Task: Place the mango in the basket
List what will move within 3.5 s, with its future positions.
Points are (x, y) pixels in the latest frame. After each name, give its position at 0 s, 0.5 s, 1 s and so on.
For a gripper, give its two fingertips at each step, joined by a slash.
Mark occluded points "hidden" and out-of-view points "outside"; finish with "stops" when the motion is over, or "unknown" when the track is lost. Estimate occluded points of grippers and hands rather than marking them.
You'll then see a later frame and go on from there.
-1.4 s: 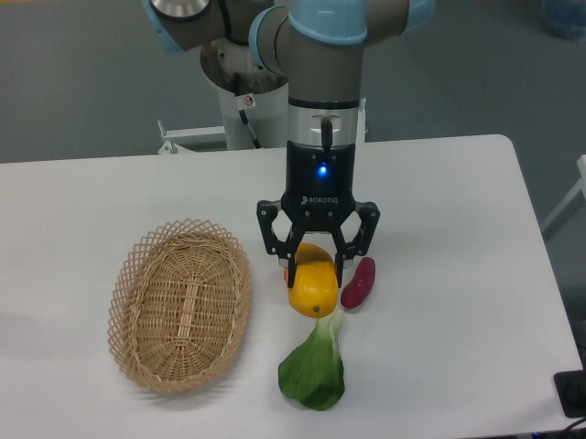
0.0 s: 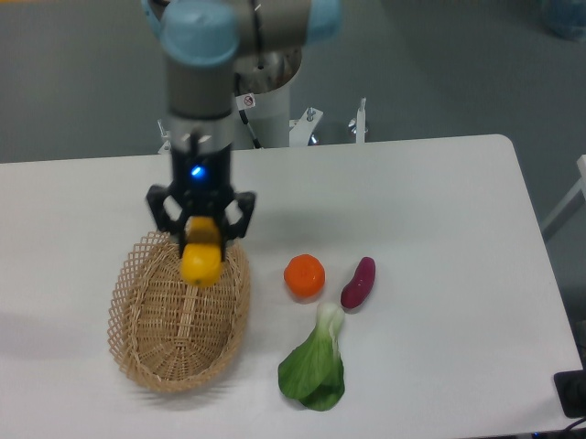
yellow mango: (201, 252) (174, 276) (168, 281) (163, 285) stops
black two-finger gripper: (181, 254)/(223, 255) (155, 276)/(191, 282) (150, 282)/(182, 290) (145, 287)/(173, 298) (143, 289)/(172, 300) (140, 283)/(188, 299) (178, 270)/(231, 289) (216, 258)/(273, 278)

